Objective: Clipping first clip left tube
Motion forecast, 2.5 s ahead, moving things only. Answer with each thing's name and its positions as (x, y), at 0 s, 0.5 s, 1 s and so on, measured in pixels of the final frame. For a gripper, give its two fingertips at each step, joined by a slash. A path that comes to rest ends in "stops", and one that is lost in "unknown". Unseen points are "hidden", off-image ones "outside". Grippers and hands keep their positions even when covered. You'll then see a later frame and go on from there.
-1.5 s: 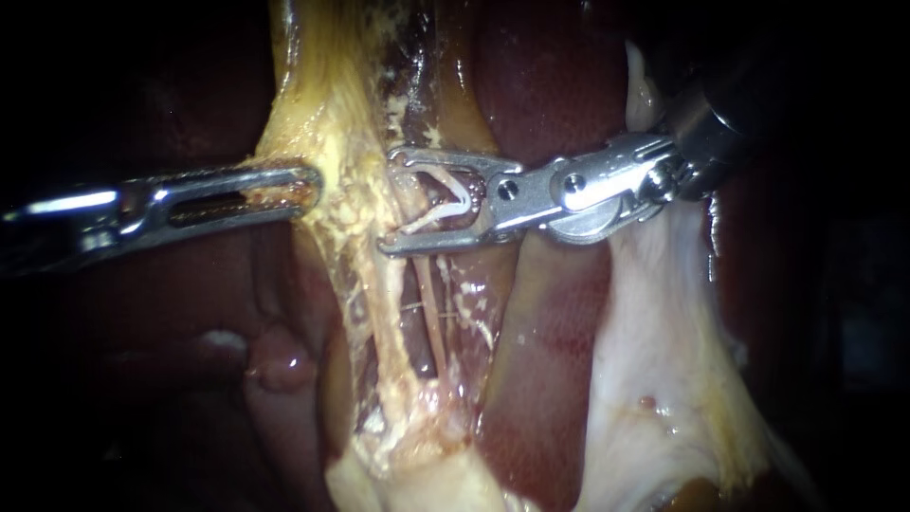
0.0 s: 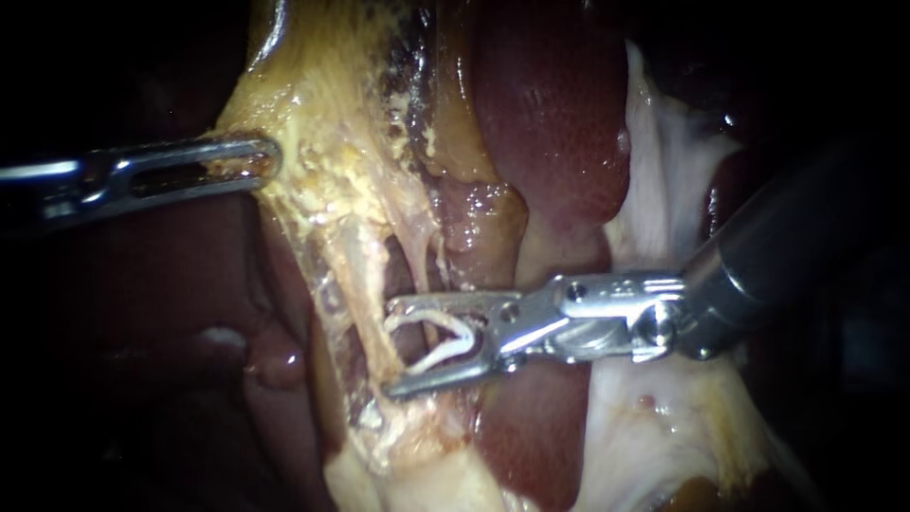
white surgical clip: (428, 343) (418, 362) (408, 380) (395, 395) (370, 395) (357, 394)
right gripper: (387, 304)/(385, 391) (376, 327)/(378, 412) (364, 350)/(370, 433) (350, 370)/(359, 448) (323, 376)/(334, 442) (311, 386)/(316, 414)

